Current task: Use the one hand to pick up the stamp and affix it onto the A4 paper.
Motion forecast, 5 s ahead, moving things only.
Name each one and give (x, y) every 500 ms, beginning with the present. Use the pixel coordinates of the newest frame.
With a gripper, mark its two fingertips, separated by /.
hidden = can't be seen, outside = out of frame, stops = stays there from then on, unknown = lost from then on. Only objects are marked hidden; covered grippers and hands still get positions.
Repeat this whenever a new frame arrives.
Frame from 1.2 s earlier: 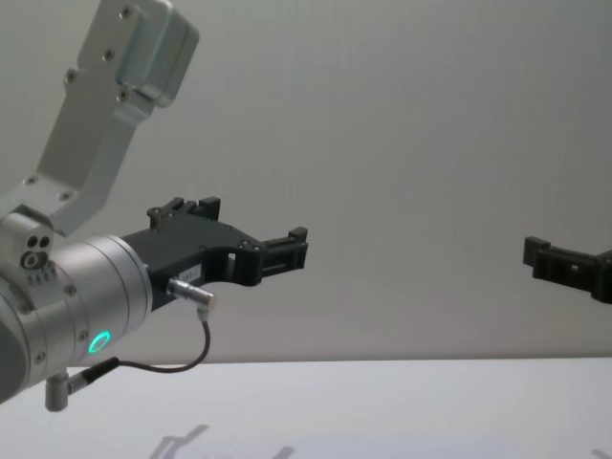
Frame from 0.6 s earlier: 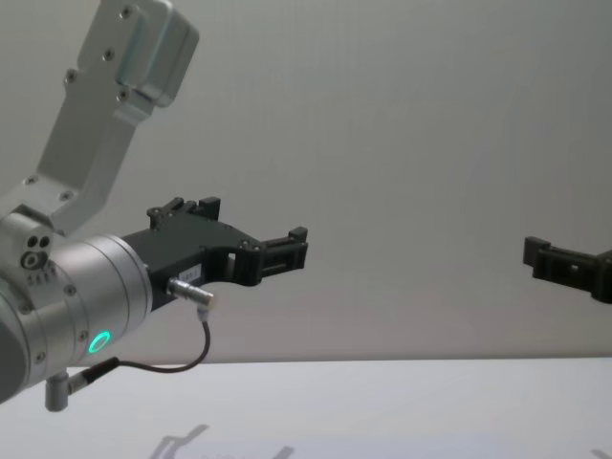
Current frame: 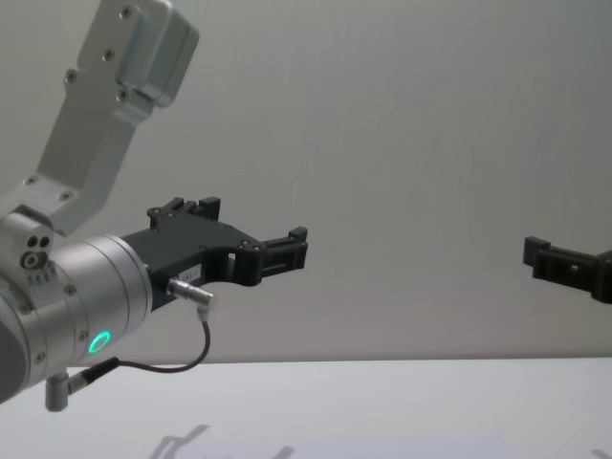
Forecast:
right gripper: (531, 252)/(610, 220) (531, 252)/(610, 220) outside outside outside outside outside outside outside outside (590, 420)/(610, 410)

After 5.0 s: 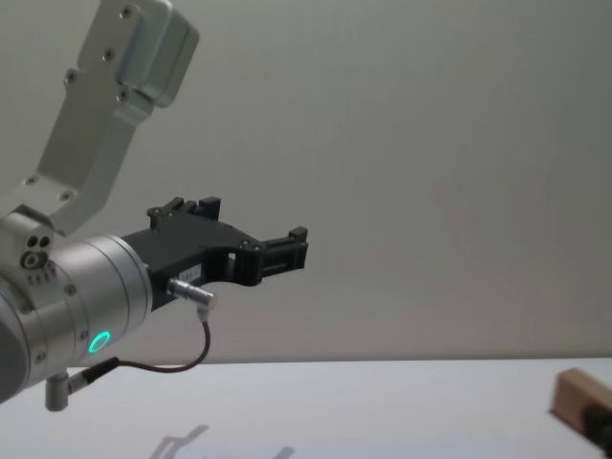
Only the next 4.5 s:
wooden block stamp: (589, 406) (516, 454) (482, 457) (479, 411) hidden hidden hidden hidden hidden hidden
right gripper: (590, 420)/(610, 410) (513, 457)/(545, 457) outside (473, 409)/(505, 403) outside outside outside outside outside outside

